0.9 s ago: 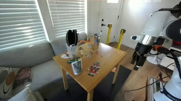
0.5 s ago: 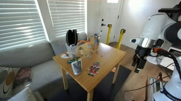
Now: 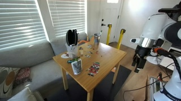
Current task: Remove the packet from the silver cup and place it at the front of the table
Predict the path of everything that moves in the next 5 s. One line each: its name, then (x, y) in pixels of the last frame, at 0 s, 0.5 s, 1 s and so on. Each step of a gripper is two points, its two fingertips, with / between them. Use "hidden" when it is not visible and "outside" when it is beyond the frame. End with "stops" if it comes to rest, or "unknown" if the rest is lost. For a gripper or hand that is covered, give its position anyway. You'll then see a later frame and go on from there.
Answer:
gripper: (133, 66)/(135, 72) (143, 60)/(142, 65) (151, 53)/(148, 59) (151, 53)/(148, 59) (137, 43)/(132, 46) (120, 31)/(115, 31) (117, 30)/(111, 30) (118, 27)/(111, 24) (110, 28)/(103, 24) (107, 30)/(101, 27) (105, 31)/(98, 29)

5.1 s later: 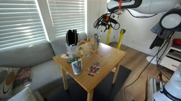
small white packet: (98, 36) (98, 37) (97, 37) (98, 34) (102, 26) (107, 26) (114, 35) (121, 43) (121, 47) (119, 46) (117, 45)
gripper: (104, 32)/(98, 29) (102, 33)/(97, 31) (100, 35)/(98, 34) (99, 31)/(99, 31) (101, 19)/(101, 19) (112, 24)/(112, 24) (124, 39)/(124, 39) (125, 42)/(125, 42) (122, 44)/(122, 44) (121, 43)/(121, 43) (118, 42)/(118, 42)

